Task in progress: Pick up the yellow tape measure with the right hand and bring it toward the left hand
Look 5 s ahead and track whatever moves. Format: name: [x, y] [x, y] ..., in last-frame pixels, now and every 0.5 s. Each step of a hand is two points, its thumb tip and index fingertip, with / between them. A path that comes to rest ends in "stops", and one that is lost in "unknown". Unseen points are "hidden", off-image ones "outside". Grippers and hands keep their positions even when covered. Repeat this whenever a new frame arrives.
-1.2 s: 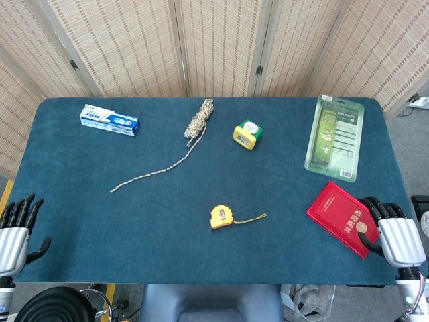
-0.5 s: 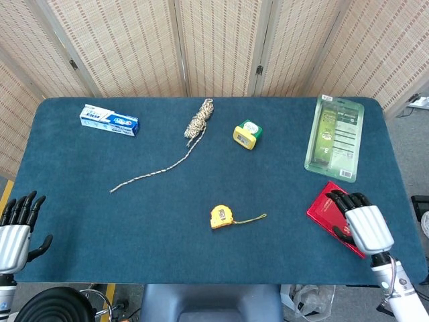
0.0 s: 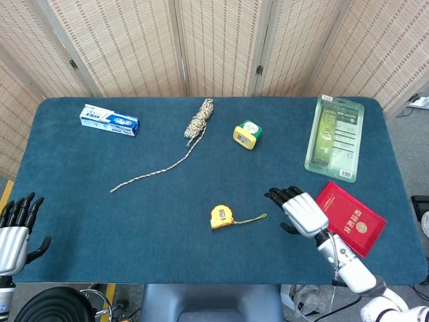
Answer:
yellow tape measure: [222, 217] [222, 217] [221, 216] [218, 212] [205, 200] [187, 189] [173, 188] [168, 187] [166, 186] [168, 185] [170, 187]
left robot hand: [50, 237]/[43, 198] [47, 238]/[40, 199] [46, 239]/[38, 200] [52, 233]/[46, 194] [79, 217]/[77, 177] [115, 203]/[113, 166] [141, 197]/[137, 164] [151, 195]/[147, 164] [154, 195]/[149, 165] [155, 193]/[149, 163] [156, 188]/[149, 162]
right robot hand: [281, 224]/[265, 195] [247, 224]/[231, 199] [230, 223]/[214, 203] [223, 220]/[207, 200] [212, 211]/[197, 187] [194, 202]/[181, 176] [178, 200]/[167, 174] [172, 200]/[163, 173] [170, 199]/[161, 172] [173, 197]/[164, 170] [174, 199]/[164, 172]

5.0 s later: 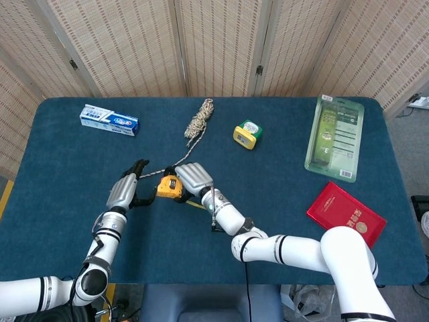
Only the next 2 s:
yellow tape measure: [170, 187] [170, 186] [174, 185] [180, 184] [190, 184]
left robot hand: [156, 188]/[149, 162] [151, 188]/[152, 178] [144, 185]/[147, 181] [137, 182]/[139, 178] [129, 180]/[131, 176]
right robot hand: [174, 199]/[164, 172] [174, 199]/[165, 171] [178, 197]/[168, 170] [184, 197]/[174, 170] [195, 197]/[184, 169]

